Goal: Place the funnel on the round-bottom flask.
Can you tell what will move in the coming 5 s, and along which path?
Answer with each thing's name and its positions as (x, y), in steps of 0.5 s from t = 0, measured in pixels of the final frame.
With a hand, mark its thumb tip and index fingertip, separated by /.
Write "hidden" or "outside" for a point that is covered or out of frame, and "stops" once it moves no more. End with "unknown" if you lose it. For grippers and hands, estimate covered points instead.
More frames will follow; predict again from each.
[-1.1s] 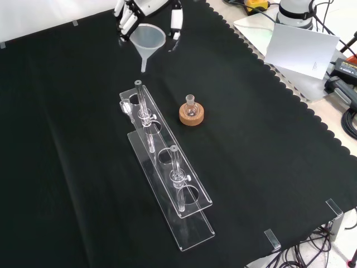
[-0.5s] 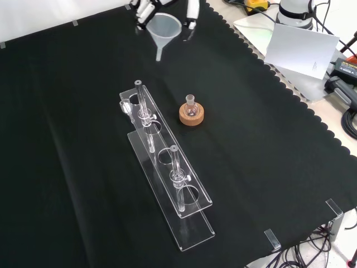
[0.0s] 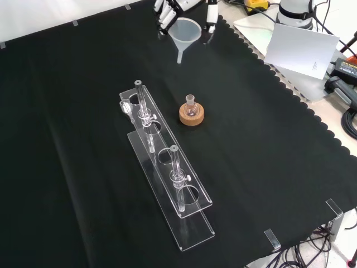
translucent plastic funnel: (184, 36) (191, 47) (193, 59) (194, 69) (193, 74) (192, 74) (190, 76) (190, 78) (189, 81) (190, 82) (190, 84)
white five-fingered robot hand: (205, 42)/(161, 38) (212, 53)/(169, 50) (213, 63)/(172, 63) (214, 73)/(173, 74) (212, 78)/(173, 80) (211, 78)/(172, 80) (209, 80)/(171, 82) (208, 82)/(171, 84) (208, 84)/(170, 87) (208, 86)/(170, 88) (209, 87)/(171, 90)

